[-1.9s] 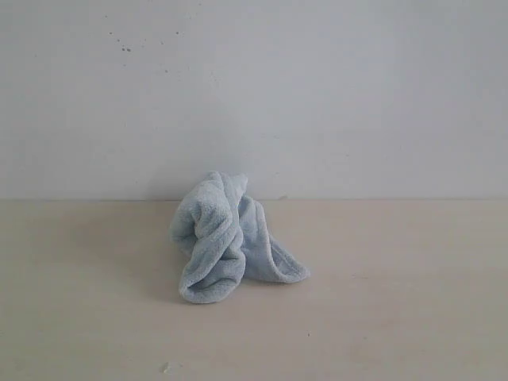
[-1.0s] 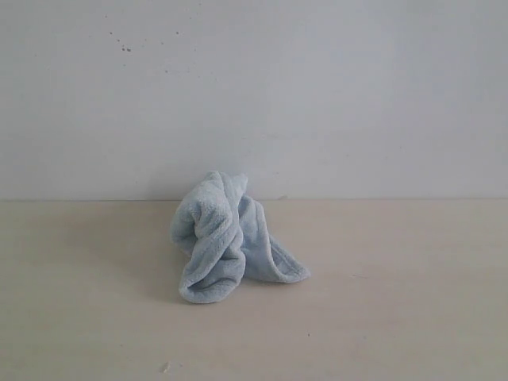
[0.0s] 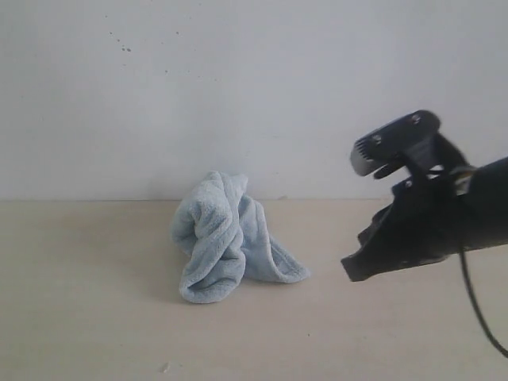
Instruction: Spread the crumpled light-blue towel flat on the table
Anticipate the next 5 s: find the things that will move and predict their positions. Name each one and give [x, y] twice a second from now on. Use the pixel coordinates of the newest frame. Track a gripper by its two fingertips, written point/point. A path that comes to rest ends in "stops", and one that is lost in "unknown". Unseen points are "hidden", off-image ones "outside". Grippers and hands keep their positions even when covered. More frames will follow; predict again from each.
light-blue towel: [228, 240] [227, 239] [226, 237] [240, 244] [312, 280] [384, 317] [420, 333] [435, 340] [422, 353] [417, 359] [417, 359]
robot's right gripper: [364, 242]/[368, 240] [288, 254]/[302, 240] [274, 286]/[288, 266] [317, 216]/[320, 214] [505, 38]/outside outside outside stops

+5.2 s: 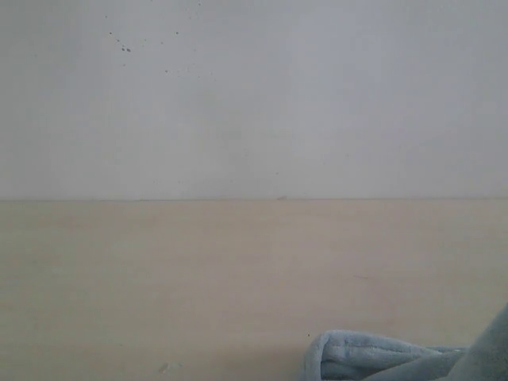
light-blue towel: [417, 359] [417, 359] [417, 359] [417, 359] [409, 348] [401, 337] [393, 325] [316, 341] [205, 347] [168, 351] [184, 354]
robot's left gripper: outside [49, 262]/[50, 262] [212, 266]/[229, 264] [297, 293]/[325, 311] [318, 315]/[346, 339] [325, 347]/[333, 354] [274, 247]/[277, 248] [127, 279]/[130, 279] [42, 322]/[46, 322] [8, 284]/[49, 283] [101, 266]/[139, 278]

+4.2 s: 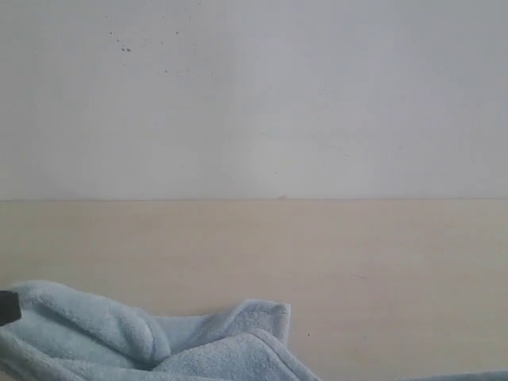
light-blue towel: [159, 349] [174, 352] [190, 355] [204, 354] [212, 339] [219, 324] [226, 327] [322, 352] [387, 365] [260, 331] [244, 311]
robot's left gripper: [3, 300]/[7, 300] [11, 285]/[58, 285] [178, 268]/[208, 287] [208, 285]/[233, 307] [215, 309]/[238, 332] [211, 268]/[213, 269] [14, 141]/[17, 142] outside outside outside [3, 243]/[38, 245]
robot's right gripper: outside outside outside outside outside outside outside outside outside [456, 228]/[459, 226] [383, 204]/[402, 192]

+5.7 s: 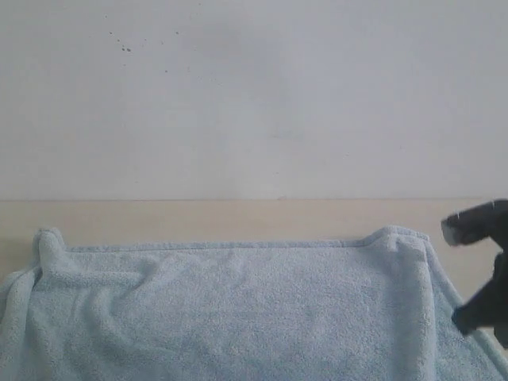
light-blue towel: [245, 313] [248, 313] [252, 314] [260, 317] [260, 317] [260, 317] [260, 317] [258, 318] stops
robot's right gripper: [502, 335]/[502, 335] outside outside outside outside [494, 336]/[495, 336] [494, 336]/[495, 336] [494, 336]/[495, 336] [494, 336]/[494, 336] [481, 291]/[481, 291] outside

